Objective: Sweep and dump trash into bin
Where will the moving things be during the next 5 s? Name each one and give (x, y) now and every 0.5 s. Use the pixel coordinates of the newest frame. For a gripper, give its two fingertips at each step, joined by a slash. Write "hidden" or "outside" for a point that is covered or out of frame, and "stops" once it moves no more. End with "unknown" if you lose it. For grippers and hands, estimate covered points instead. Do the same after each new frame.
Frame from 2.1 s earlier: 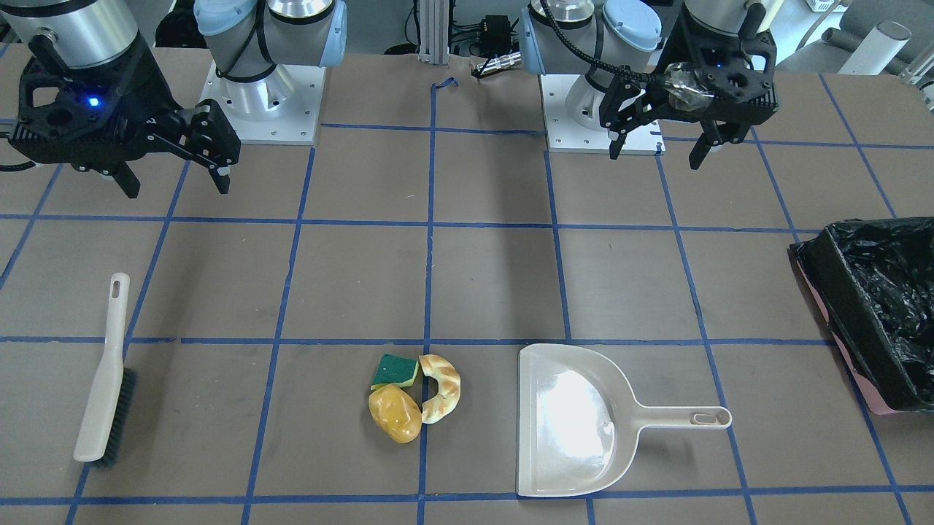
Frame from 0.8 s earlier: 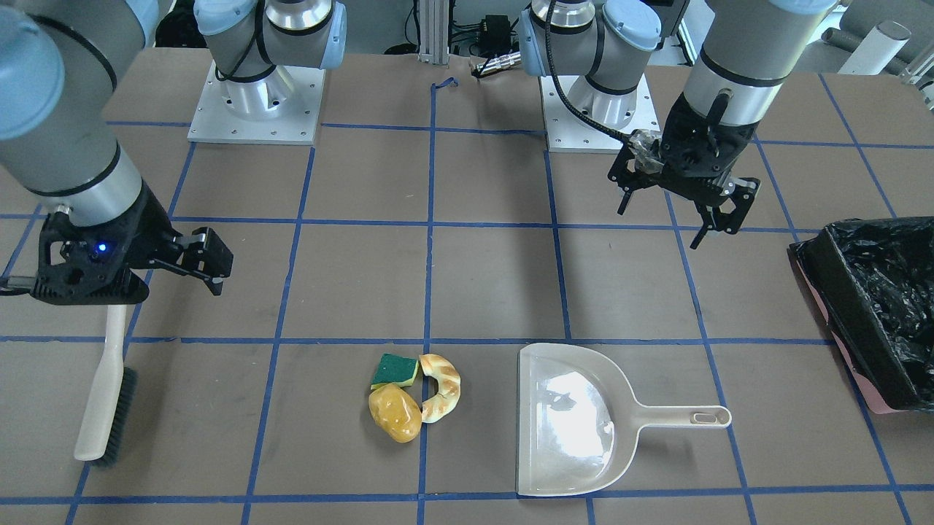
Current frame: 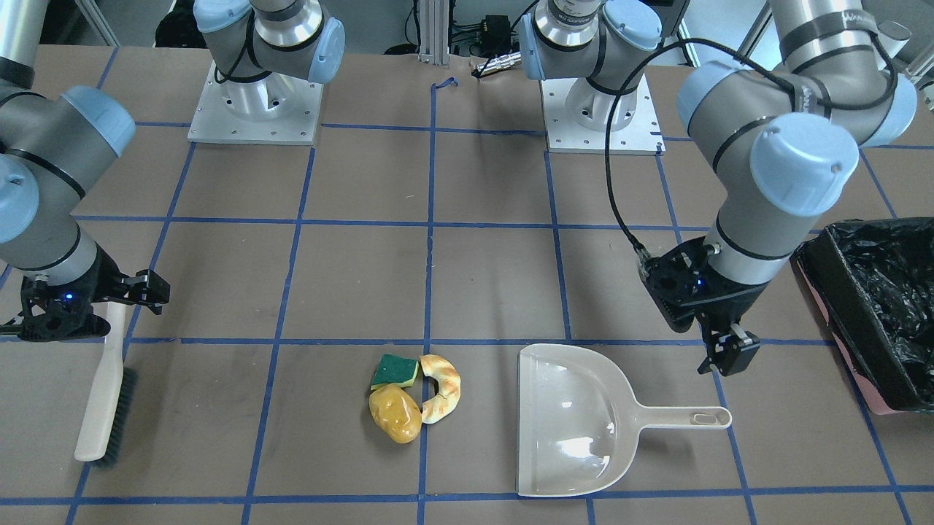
white hand brush: (107, 379) (107, 379) (107, 379) (107, 379) (108, 380) (111, 381) (115, 382) (188, 367) (267, 351) (328, 340) (364, 338)
robot's left gripper: (701, 372)/(667, 317) (701, 434)/(681, 372) (699, 433)/(681, 374) (694, 431)/(678, 372) (700, 445)/(683, 387) (691, 434)/(682, 402) (688, 428)/(682, 406) (686, 425)/(681, 403) (679, 423)/(675, 402) stops
robot's right gripper: (158, 309)/(94, 314) (150, 304)/(91, 310) (143, 303)/(91, 309) (148, 302)/(99, 308) (148, 302)/(103, 307) (132, 307)/(115, 309) (138, 306)/(121, 306) (213, 287)/(196, 285) (303, 273)/(288, 268) (379, 257)/(365, 252) (413, 260)/(400, 254)

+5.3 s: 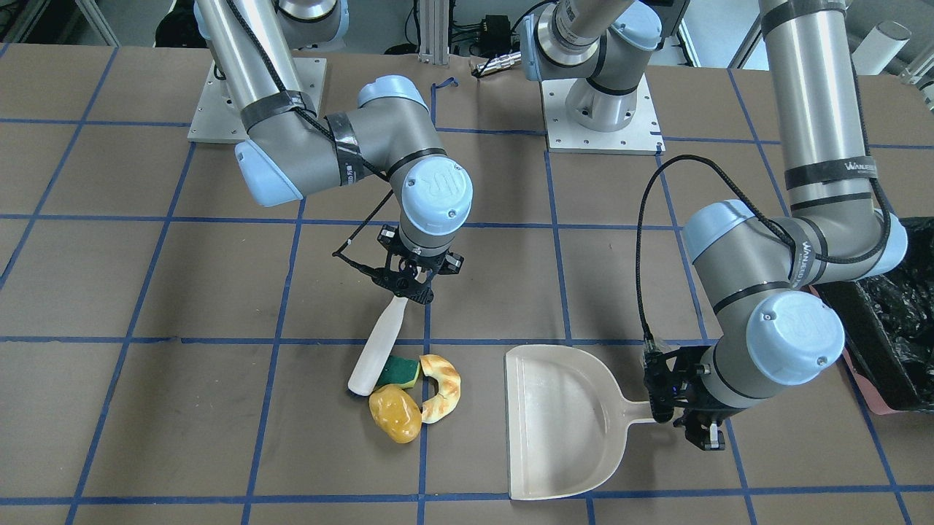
white hand brush: (382, 337) (408, 343) (432, 351) (457, 360) (489, 369) (529, 369) (508, 363) (469, 359) (425, 387) (380, 423) (361, 443)
green and yellow sponge: (397, 373) (426, 378) (454, 384) (480, 392) (515, 399) (556, 401) (563, 399) (560, 399) stops
yellow potato: (394, 413) (415, 430) (429, 446) (439, 462) (447, 468) (449, 465) stops
croissant: (441, 388) (457, 386) (478, 391) (502, 400) (535, 410) (574, 417) stops
robot's right gripper: (423, 266)/(410, 260) (443, 272)/(429, 267) (456, 279)/(442, 274) (474, 284)/(460, 280) (506, 303)/(492, 301) (536, 294)/(521, 293) (533, 287)/(518, 286) (487, 281)/(471, 279) (404, 282)/(387, 282) (341, 323)/(323, 326) (336, 357)/(319, 362)

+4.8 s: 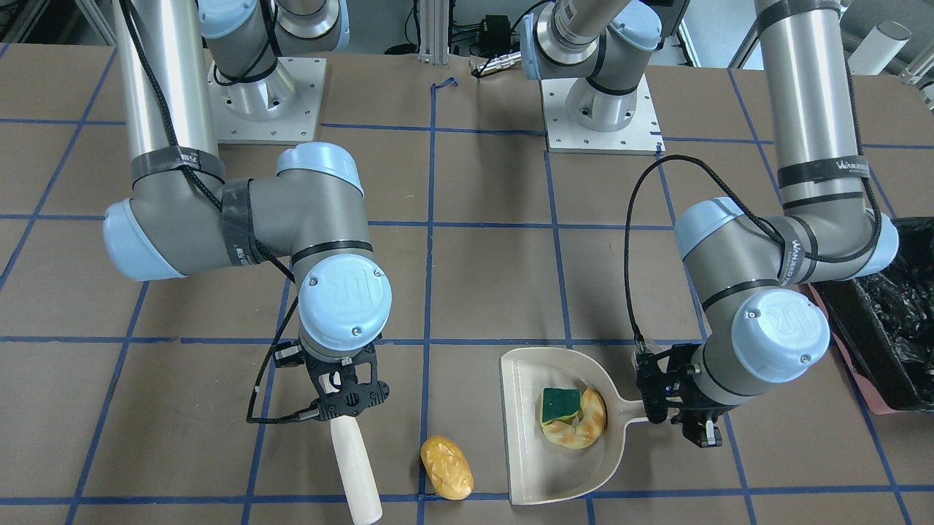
white hand brush: (349, 448) (387, 431) (426, 414) (464, 398) (502, 383) (510, 379) (496, 384) (480, 388) (435, 392) (327, 390) (218, 388)
white dustpan: (576, 423) (575, 424) (573, 424) (572, 424) (571, 423) (571, 423) (571, 423) (571, 423) (571, 423) (592, 416) (613, 409)
green and yellow sponge: (559, 405) (557, 406) (555, 407) (558, 405) (564, 402) (563, 401) (558, 400) (553, 400) (553, 401) (572, 394) (592, 386)
yellow potato: (448, 467) (466, 459) (484, 451) (507, 437) (535, 416) (553, 409) (564, 413) (574, 417) (575, 421) (598, 411) (622, 401)
croissant: (579, 421) (577, 422) (575, 423) (575, 422) (579, 421) (579, 420) (575, 420) (572, 420) (574, 421) (593, 415) (614, 408)
robot's left gripper: (674, 420)/(669, 399) (672, 420)/(666, 399) (670, 420)/(664, 399) (668, 419)/(662, 397) (667, 418)/(661, 397) (667, 418)/(661, 397) (667, 418)/(662, 397) (667, 418)/(661, 396) (667, 419)/(662, 398) (669, 418)/(663, 397) (708, 401)/(699, 379)
robot's right gripper: (333, 349)/(316, 353) (356, 357)/(340, 362) (401, 338)/(386, 344) (449, 315)/(434, 319) (494, 297)/(480, 301) (514, 297)/(500, 300) (505, 294)/(491, 297) (465, 300)/(449, 302) (423, 300)/(407, 302) (320, 302)/(302, 302) (221, 308)/(202, 306)

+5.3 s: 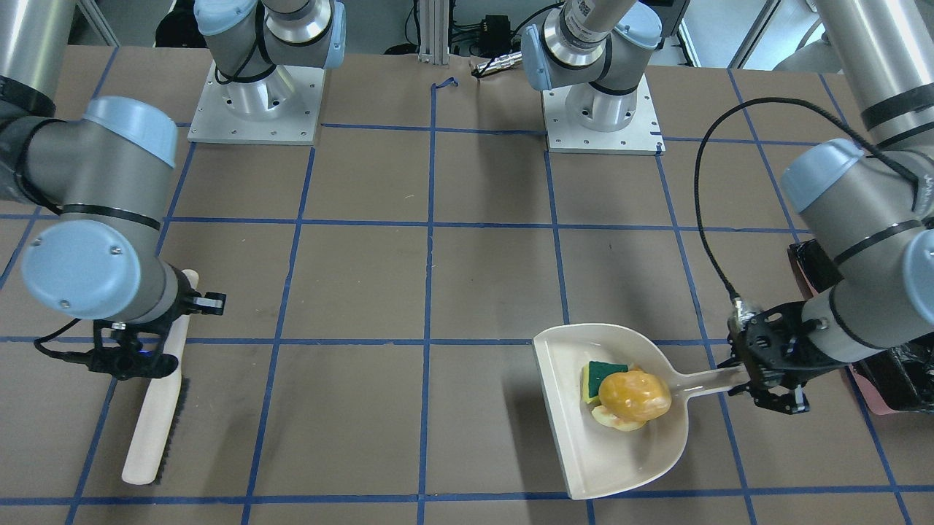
white hand brush: (161, 386) (137, 385) (114, 384) (102, 383) (103, 383) (104, 382) (109, 377) (114, 371) stops
white dustpan: (625, 405) (731, 339) (838, 273) (898, 244) (913, 251) (928, 258) (928, 259) (928, 259) (928, 261) (925, 265) (905, 274)
green and yellow sponge: (603, 382) (711, 319) (819, 257) hidden hidden hidden hidden hidden (913, 247) (865, 264) hidden
yellow potato: (635, 395) (746, 331) (857, 266) hidden hidden hidden hidden hidden (881, 250) (851, 267) hidden
croissant: (625, 404) (735, 343) (845, 282) hidden hidden hidden hidden hidden (911, 276) (867, 284) hidden
robot's left gripper: (751, 382)/(742, 360) (859, 330)/(850, 309) outside outside outside outside outside outside outside stops
robot's right gripper: (179, 303)/(160, 301) (143, 306)/(125, 307) (133, 310)/(115, 310) (133, 310)/(116, 310) (134, 309)/(117, 309) (133, 308)/(115, 308) (143, 306)/(97, 306) (134, 305)/(76, 305) (104, 270)/(32, 267) (134, 217)/(54, 212) (236, 207)/(156, 200)

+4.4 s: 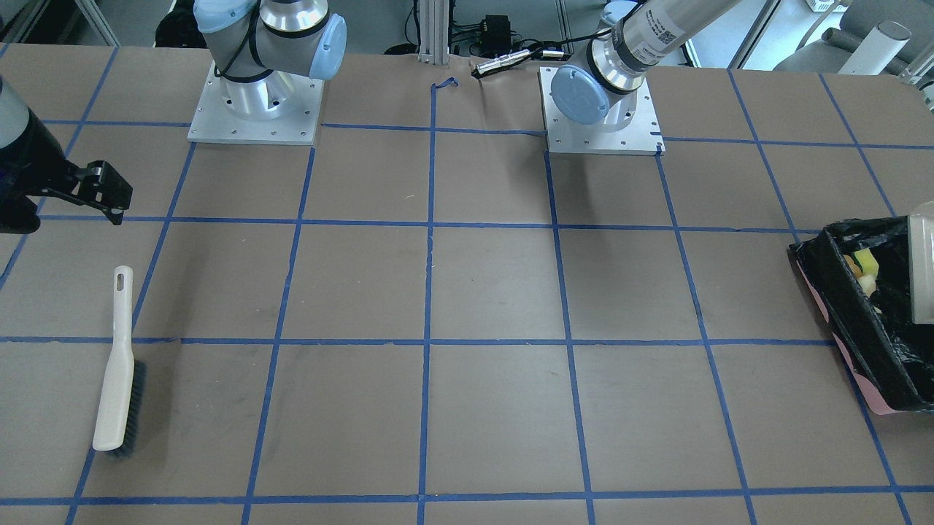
white dustpan: (928, 264) (908, 273) (888, 282) (845, 306) (725, 383) (645, 427) (624, 430) (603, 433) (594, 430) stops
robot's left gripper: outside outside outside outside (838, 420)/(834, 395) (746, 452)/(742, 429) (712, 448)/(709, 425) (702, 445)/(698, 423) (694, 440)/(689, 413) (719, 388)/(707, 352) (720, 290)/(695, 254)
robot's right gripper: (122, 221)/(42, 217) (228, 207)/(149, 199) (260, 214)/(178, 210) (261, 220)/(180, 217) (261, 214)/(178, 211) (273, 214)/(193, 212) stops

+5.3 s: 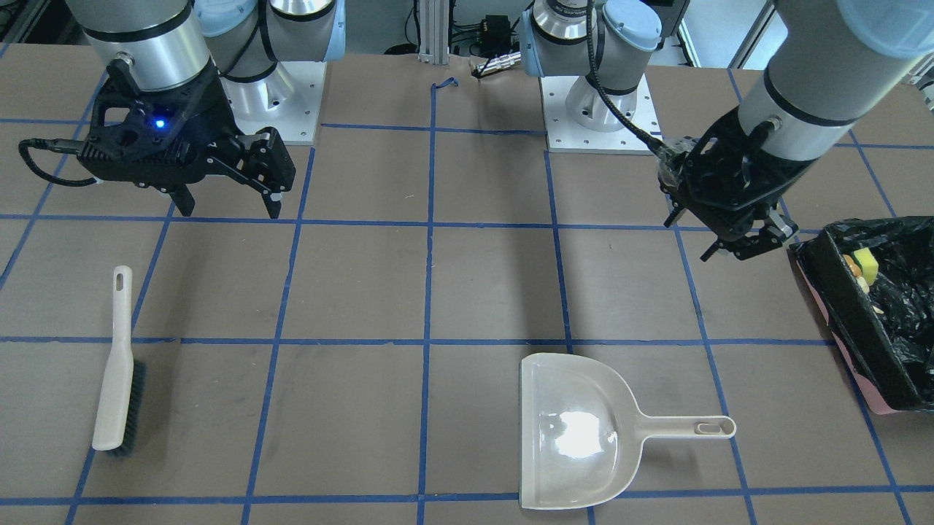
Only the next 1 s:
robot's left gripper: (704, 257)/(669, 225) (664, 208)/(614, 186) (675, 187)/(604, 175)

